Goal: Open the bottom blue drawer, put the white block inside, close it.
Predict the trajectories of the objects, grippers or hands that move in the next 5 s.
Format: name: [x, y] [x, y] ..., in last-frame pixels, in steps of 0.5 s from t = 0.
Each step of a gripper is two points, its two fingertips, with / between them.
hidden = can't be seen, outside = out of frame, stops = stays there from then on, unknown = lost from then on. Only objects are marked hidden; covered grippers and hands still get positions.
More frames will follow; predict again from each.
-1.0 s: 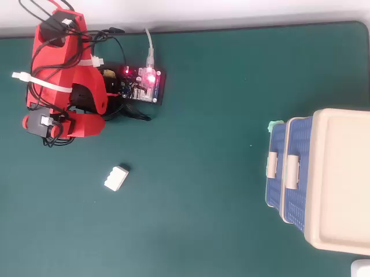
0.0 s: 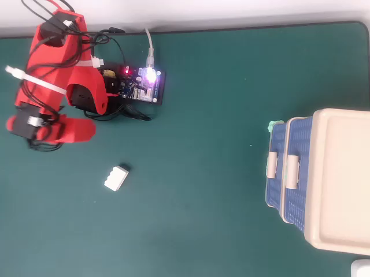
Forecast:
bottom blue drawer: [301, 168] [301, 168] [301, 168] [301, 168] [301, 168] [296, 168] [285, 168] [274, 167] stops
gripper: [69, 139]/[88, 139] [145, 169]/[160, 169] [218, 153]/[223, 151] [263, 168]/[267, 163] [280, 166]/[283, 162] [281, 163]/[284, 161] [216, 159]/[216, 159] [145, 173]/[159, 178] [102, 187]/[118, 195] [109, 187]/[124, 194] [117, 189]/[127, 193]

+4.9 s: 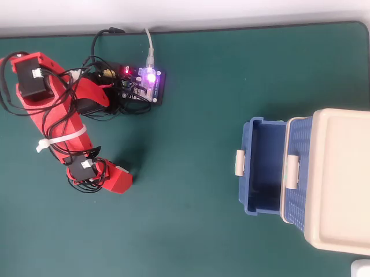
white block: [118, 178] [118, 181] [239, 192] [265, 171] [270, 166] [274, 161] [279, 156] hidden hidden hidden hidden
bottom blue drawer: [272, 167] [272, 167] [272, 167] [272, 167] [274, 167] [277, 167] [279, 167] [295, 168] [301, 168] stops
gripper: [113, 187]/[127, 193] [116, 193]/[124, 197] [241, 193]/[252, 197] [278, 169]/[290, 170] [251, 160]/[273, 162] [210, 172]/[230, 171] [238, 164]/[258, 161] [271, 172]/[290, 171] [174, 202]/[194, 209] [76, 145]/[94, 147] [82, 130]/[99, 131]

